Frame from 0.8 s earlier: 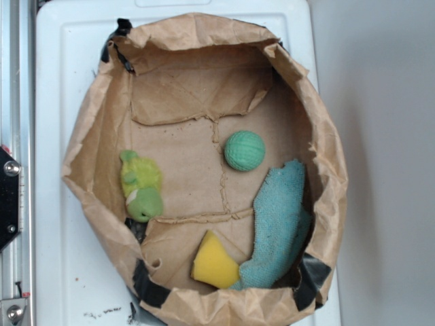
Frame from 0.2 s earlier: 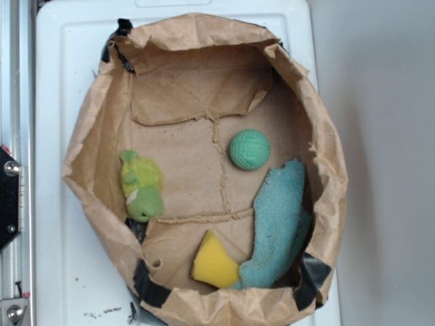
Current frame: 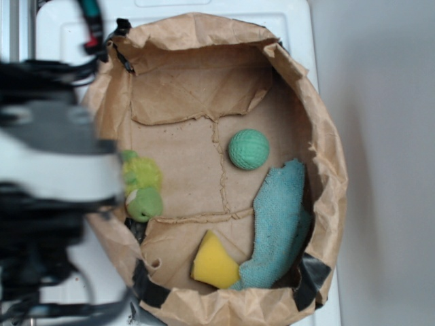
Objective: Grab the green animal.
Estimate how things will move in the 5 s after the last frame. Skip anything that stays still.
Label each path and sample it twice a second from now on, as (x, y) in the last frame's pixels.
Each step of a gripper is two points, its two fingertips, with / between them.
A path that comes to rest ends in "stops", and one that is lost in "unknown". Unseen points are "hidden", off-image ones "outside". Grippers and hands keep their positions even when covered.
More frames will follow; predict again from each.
black robot gripper: (24, 228)/(51, 166) (111, 204)/(153, 156) (162, 182)/(212, 143) (160, 174)/(208, 138) (158, 178)/(205, 141) (141, 189)/(183, 150) (135, 190)/(173, 153) (124, 191)/(165, 154) (120, 192)/(161, 154) (126, 196)/(167, 152) (137, 201)/(172, 159)

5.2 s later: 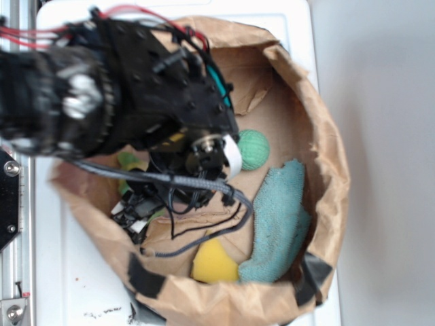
green plush turtle: (141, 187) (141, 198) (142, 203) (152, 181) (158, 165) (156, 151) (154, 142) hidden hidden hidden hidden
black robot gripper: (141, 202)/(174, 162) (137, 214)/(168, 176) (139, 217)/(158, 192) (151, 200)/(171, 176) (163, 186)/(185, 160) (169, 171)/(199, 137) (161, 166)/(194, 126) (149, 175)/(181, 133) (150, 183)/(180, 141) (145, 182)/(173, 143) (151, 181)/(170, 156)

